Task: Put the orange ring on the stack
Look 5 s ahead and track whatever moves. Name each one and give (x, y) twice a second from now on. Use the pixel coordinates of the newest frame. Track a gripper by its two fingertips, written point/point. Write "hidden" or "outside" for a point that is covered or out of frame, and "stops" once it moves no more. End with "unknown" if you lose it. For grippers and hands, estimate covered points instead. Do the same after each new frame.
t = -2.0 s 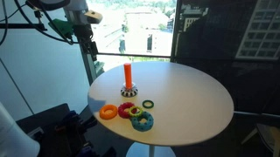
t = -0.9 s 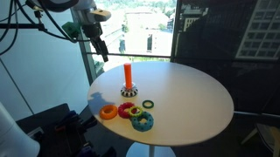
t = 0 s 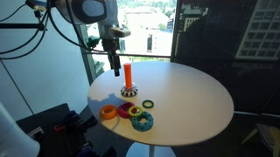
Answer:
gripper: (117, 76)/(113, 70) (115, 79)/(112, 72) (113, 89)/(109, 82) (113, 98)/(110, 89) (114, 102)/(112, 92) (113, 107)/(111, 97) (111, 114)/(110, 103) (111, 117)/(110, 105) stops

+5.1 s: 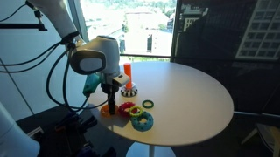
orange ring: (109, 111) (110, 105) (110, 96) (114, 83) (120, 67) (125, 56) (128, 55) (128, 58) (128, 60) (127, 62) (126, 64)
gripper: (112, 115)/(112, 107) (113, 110)/(112, 102) (113, 101)/(112, 94) (119, 87)/(117, 81) (124, 70)/(121, 65) (129, 56)/(125, 53) (132, 57)/(129, 54) (131, 59)/(128, 56) (132, 61)/(128, 58) (131, 64)/(128, 60) (130, 66)/(127, 63)

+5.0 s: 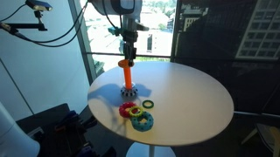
gripper: (130, 66)/(127, 63) (131, 66)/(126, 62) (131, 66)/(126, 62) (131, 65)/(126, 61) (131, 62)/(126, 58) (131, 61)/(126, 56) (131, 63)/(125, 58) (130, 61)/(125, 56) (127, 59)/(122, 55) (126, 61)/(120, 57) (124, 64)/(119, 59)

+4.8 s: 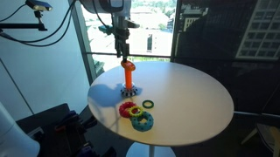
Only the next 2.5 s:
orange ring: (128, 66) (128, 66) (128, 66) (128, 75) (128, 84) (128, 84)

